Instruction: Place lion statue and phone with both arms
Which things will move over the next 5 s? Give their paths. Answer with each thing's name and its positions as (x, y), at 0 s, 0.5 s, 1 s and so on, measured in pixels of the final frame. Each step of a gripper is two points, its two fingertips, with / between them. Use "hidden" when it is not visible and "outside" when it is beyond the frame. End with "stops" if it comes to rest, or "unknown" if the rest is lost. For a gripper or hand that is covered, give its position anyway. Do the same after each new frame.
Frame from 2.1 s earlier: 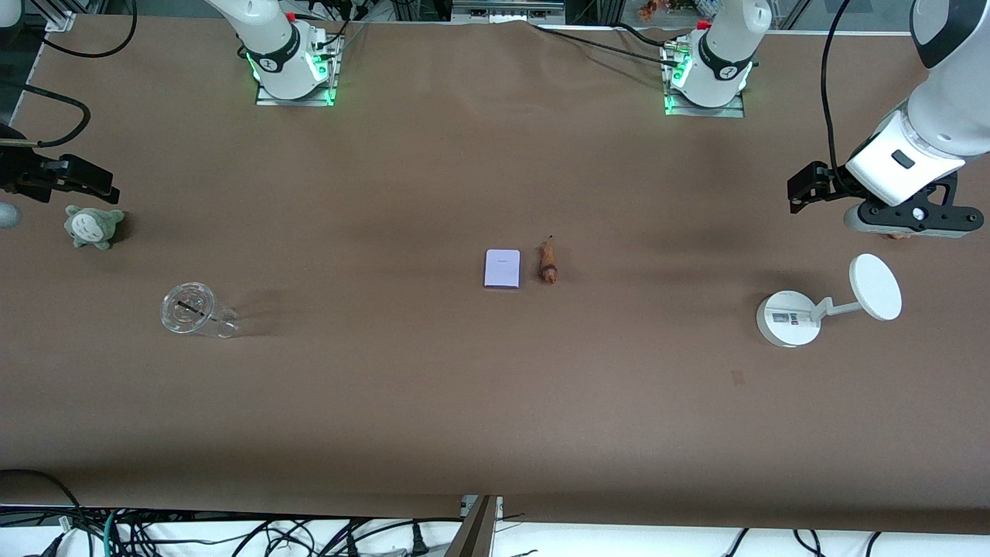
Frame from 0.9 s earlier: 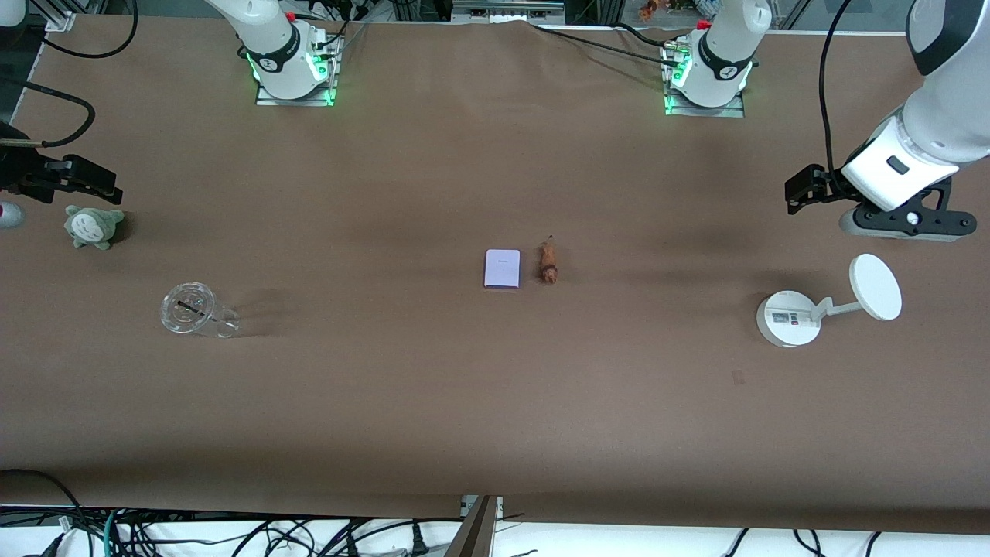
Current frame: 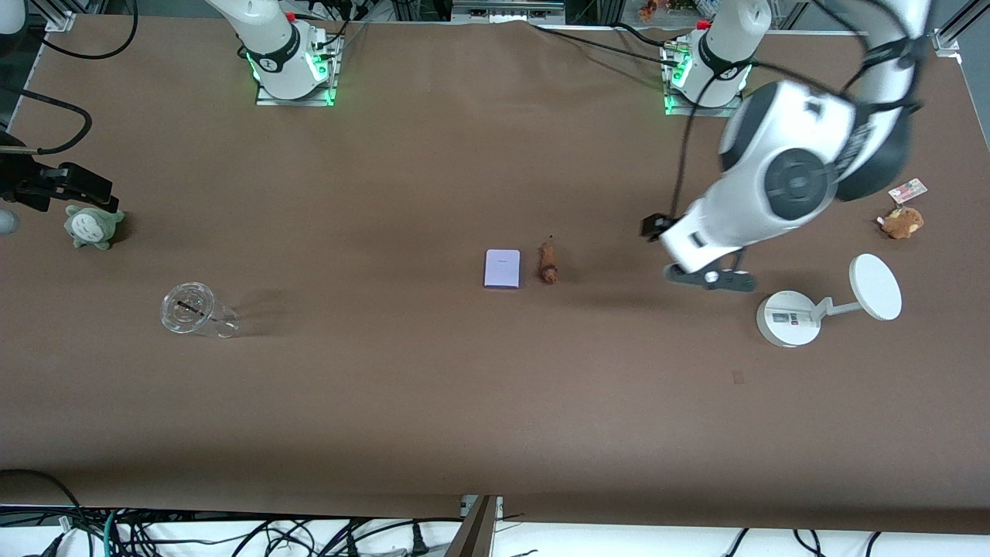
robot's left gripper: (653, 236)/(703, 243) (537, 249)/(580, 253) (526, 261)/(567, 266) (525, 262)/(559, 265) (541, 266)/(556, 267) (618, 283)/(635, 285) (718, 310)/(736, 312) (730, 322)/(747, 325) (735, 320)/(751, 323) (727, 318)/(763, 325) (737, 307)/(786, 316)
robot's right gripper: (51, 206)/(114, 207) (67, 215)/(127, 216) (82, 225)/(140, 226) (111, 243)/(168, 243) (195, 278)/(247, 275) (276, 301)/(324, 298) (378, 288)/(422, 291) (454, 267)/(495, 272) (479, 258)/(518, 262) stops

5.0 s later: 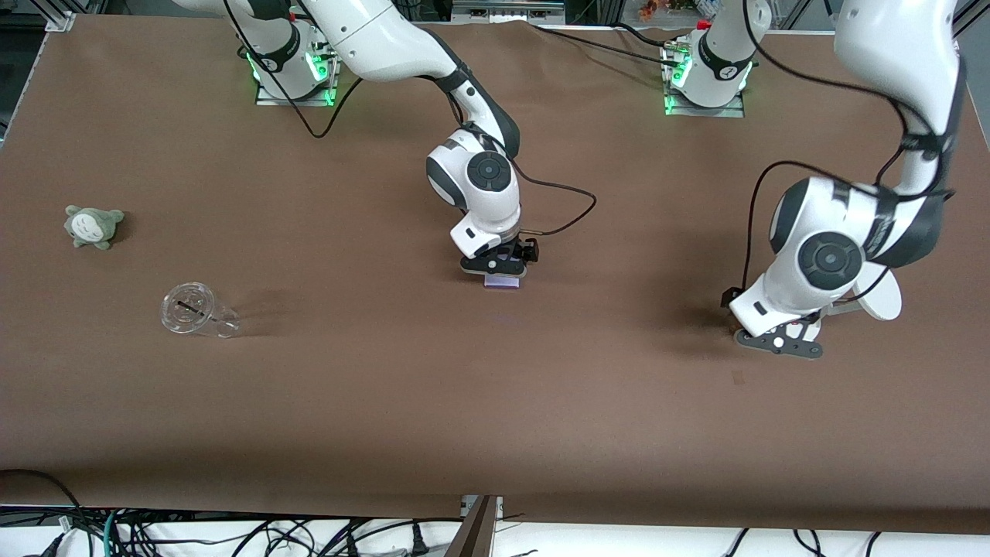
lavender folded phone: (501, 268) (497, 271) (455, 302) (352, 331) (295, 335) stops
robot's left gripper: (736, 308)/(785, 317) (779, 281)/(840, 286) (810, 245)/(877, 247) (809, 228)/(874, 229) (809, 215)/(873, 216) stops
robot's right gripper: (485, 260)/(524, 264) (487, 263)/(520, 267) (438, 293)/(474, 295) (323, 325)/(361, 327) (273, 325)/(309, 329) (272, 320)/(307, 324) (274, 320)/(309, 322) (265, 327)/(307, 327) (197, 324)/(247, 318) (117, 268)/(174, 263) (71, 212)/(128, 208)

